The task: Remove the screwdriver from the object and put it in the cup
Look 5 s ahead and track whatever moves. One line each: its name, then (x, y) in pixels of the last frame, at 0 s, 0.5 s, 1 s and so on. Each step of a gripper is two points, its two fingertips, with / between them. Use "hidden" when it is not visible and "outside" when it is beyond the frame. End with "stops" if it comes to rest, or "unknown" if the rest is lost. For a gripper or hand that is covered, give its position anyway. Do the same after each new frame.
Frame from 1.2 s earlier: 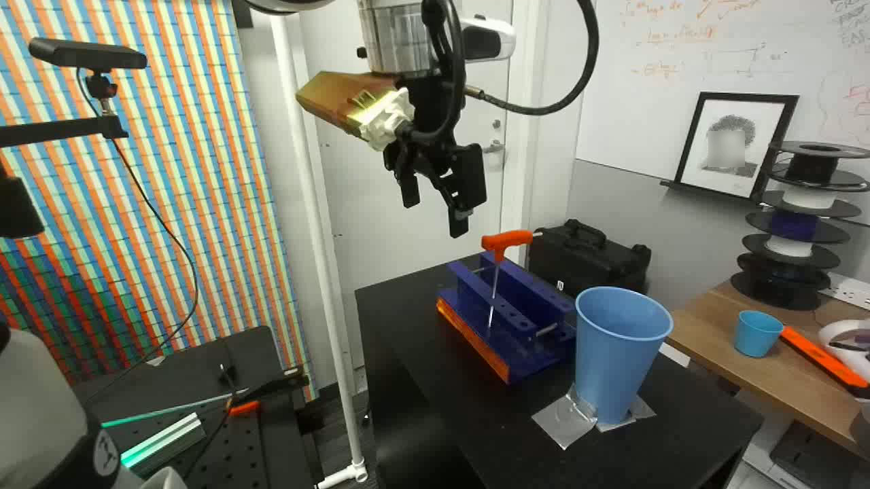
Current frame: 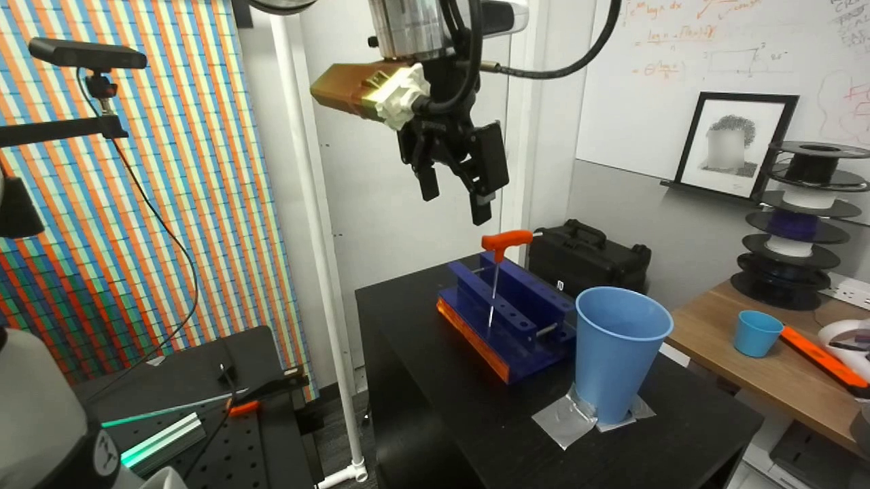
orange T-handle screwdriver: (499, 259) (499, 259) (498, 260) (500, 258) (511, 231) (559, 172) (619, 159) (635, 201) (617, 270) (603, 297) (604, 297)
gripper: (481, 222)/(433, 201) (525, 227)/(475, 204) (523, 253)/(485, 230) (507, 268)/(495, 259) (522, 243)/(513, 239) (561, 173)/(551, 171) (659, 163)/(643, 163) (657, 197)/(644, 194) (637, 234)/(606, 221) (682, 193)/(610, 173) (645, 148)/(573, 131)

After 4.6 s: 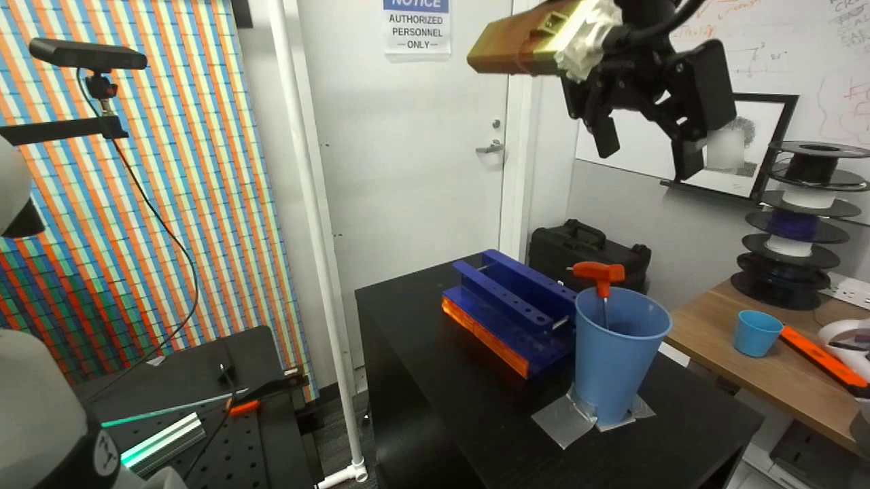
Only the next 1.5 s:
gripper: (688, 174)/(611, 157) (642, 148)/(571, 130) stops

